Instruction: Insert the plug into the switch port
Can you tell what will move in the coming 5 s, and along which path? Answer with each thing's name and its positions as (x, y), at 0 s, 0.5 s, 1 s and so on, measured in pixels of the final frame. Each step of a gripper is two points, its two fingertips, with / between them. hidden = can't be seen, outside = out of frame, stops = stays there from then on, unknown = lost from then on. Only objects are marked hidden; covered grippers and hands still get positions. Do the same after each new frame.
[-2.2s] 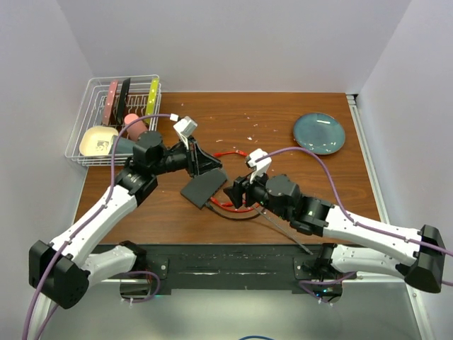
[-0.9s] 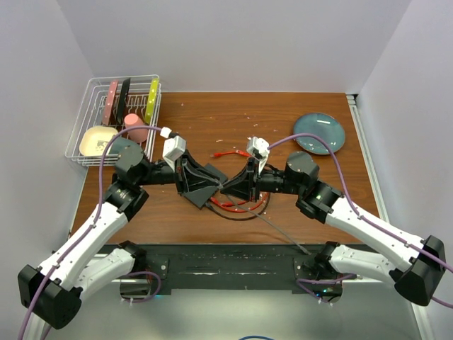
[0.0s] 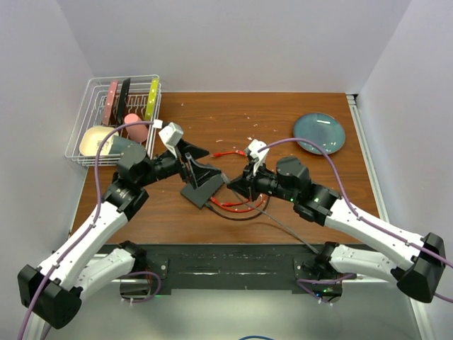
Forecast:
grey ethernet cable: (270, 217) (275, 208) (276, 205) (274, 208) (273, 209) (272, 210) (272, 210) stops
robot's left gripper: (208, 152)/(220, 168) (196, 154)/(212, 160) (192, 167)/(208, 168) (193, 171)/(208, 171) (195, 169)/(208, 170) (197, 170)/(207, 170) (198, 171)/(207, 171) (199, 171)/(207, 172) (188, 166)/(202, 167) (192, 171)/(205, 172) (196, 170)/(206, 171)
robot's right gripper: (228, 184)/(228, 184) (230, 188)/(230, 188) (227, 194)/(227, 194) (224, 193)/(224, 193) (223, 194)/(223, 194) (224, 199)/(224, 199) (223, 200)/(223, 200) (219, 198)/(219, 198) stops

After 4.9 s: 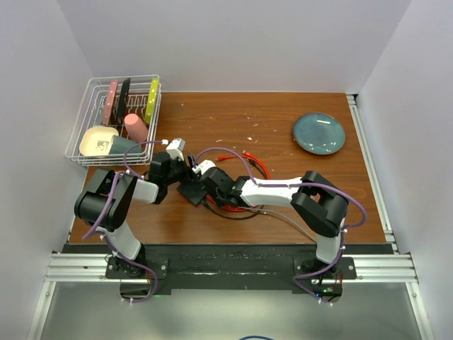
robot's left gripper: (196, 170)/(207, 171) (197, 170)/(206, 170) (198, 170)/(205, 171) (198, 170)/(205, 171) (199, 170)/(205, 171) (199, 168)/(205, 169) (199, 167)/(205, 168) (199, 167)/(205, 168) (192, 174)/(203, 175) (181, 170)/(199, 170) (178, 159)/(197, 162)
robot's right gripper: (219, 197)/(219, 197) (218, 197)/(218, 197) (217, 196)/(217, 196) (217, 196)/(217, 196) (216, 195)/(217, 195) (214, 192)/(214, 192) (214, 192)/(214, 191) (213, 191)/(214, 191) (197, 185)/(205, 180) (204, 179)/(226, 168) (218, 165)/(240, 157)

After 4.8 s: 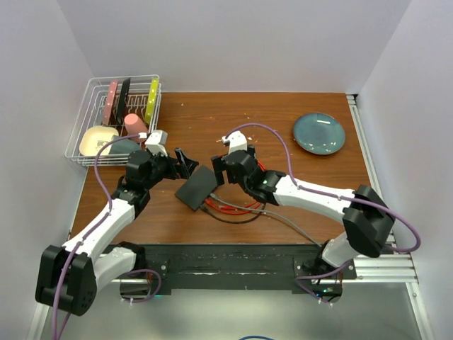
red ethernet cable: (268, 186) (268, 186) (268, 186) (268, 191) (266, 193) (287, 206) (277, 222) (266, 239) stops
robot's right gripper: (218, 171)/(241, 163) (211, 160)/(231, 150) (215, 160)/(234, 150) (229, 149)/(230, 149) (249, 115)/(250, 115) (301, 98)/(301, 98) (297, 132)/(298, 132) (282, 161)/(292, 161) (258, 169)/(279, 167) (219, 217)/(232, 208) (217, 224)/(226, 218)

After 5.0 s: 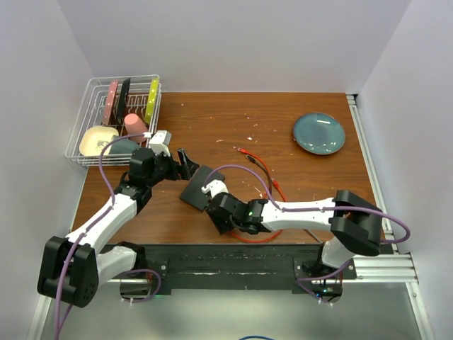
black network switch: (202, 188) (202, 188) (202, 188) (202, 188) (202, 188) (202, 188) (202, 188) (202, 188) (202, 188) (198, 190) (194, 193)
grey ethernet cable: (275, 207) (275, 207) (275, 207) (275, 207) (275, 207) (275, 207) (275, 207) (274, 208) (274, 208) (268, 215) (264, 220)
red ethernet cable: (263, 241) (263, 241) (263, 240) (265, 239) (266, 238) (268, 237) (277, 220) (280, 207) (282, 203) (273, 207) (268, 211)
red ethernet cable: (266, 195) (266, 195) (266, 195) (266, 195) (266, 195) (266, 195) (266, 195) (266, 195) (266, 195) (261, 200) (255, 204)
black cable: (265, 208) (265, 208) (265, 208) (265, 208) (265, 208) (265, 208) (265, 208) (265, 208) (265, 208) (259, 212) (254, 217)
robot's left gripper: (178, 163)/(197, 165) (178, 163)/(197, 165) (177, 162)/(196, 164) (176, 162)/(196, 164) (176, 162)/(195, 163) (175, 161)/(195, 163) (175, 163)/(194, 164) (177, 165)/(196, 166) (180, 169)/(198, 169) (185, 174)/(202, 174) (183, 172)/(200, 172)
robot's right gripper: (217, 224)/(226, 217) (219, 226)/(222, 223) (220, 224)/(220, 224) (218, 224)/(223, 220) (220, 226)/(223, 223) (221, 223)/(221, 223) (223, 206)/(223, 206) (238, 180)/(238, 180) (238, 187)/(238, 187) (228, 196)/(228, 196) (222, 203)/(222, 203)

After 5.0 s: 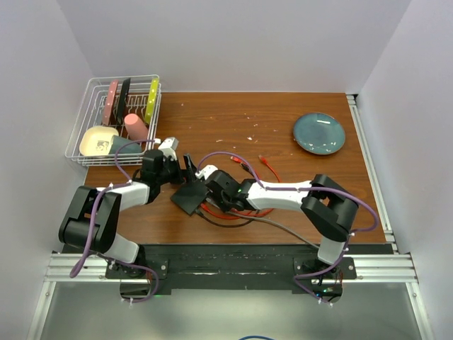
robot's left gripper: (183, 172)/(200, 172) (185, 173)/(201, 173) (189, 173)/(201, 173) (190, 173)/(202, 174) stops

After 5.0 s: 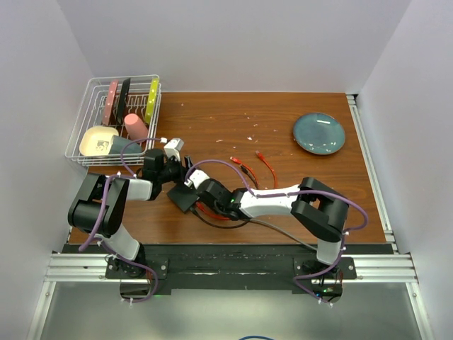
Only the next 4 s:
black network switch: (189, 190) (188, 189) (188, 189) (187, 186) (186, 183) (185, 180) (185, 177) (186, 177) (188, 181)
grey ethernet cable: (258, 222) (258, 222) (257, 222) (256, 221) (257, 218) (257, 216) (257, 215) (259, 212) (261, 210)
red ethernet cable: (262, 206) (261, 206) (261, 207) (259, 205) (258, 204) (258, 201) (258, 196) stops
red ethernet cable: (251, 205) (251, 205) (251, 205) (250, 204) (250, 201) (250, 198) (249, 196) stops
black cable: (249, 220) (249, 219) (248, 219) (247, 218) (247, 215) (247, 212) (247, 209) (248, 206) (251, 207)
robot's left gripper: (192, 173)/(203, 175) (192, 173)/(200, 174) (192, 173)/(199, 174) (191, 170)/(198, 171) (190, 167)/(197, 168) (190, 165)/(197, 166) (189, 162)/(196, 163) (189, 160)/(196, 161) (183, 166)/(196, 166)
robot's right gripper: (215, 198)/(215, 198) (214, 199)/(214, 199) (213, 198)/(213, 198) (211, 196)/(211, 196) (211, 191)/(211, 191) (209, 189)/(209, 189) (209, 185)/(209, 185) (209, 184)/(209, 184) (210, 185)/(213, 182)

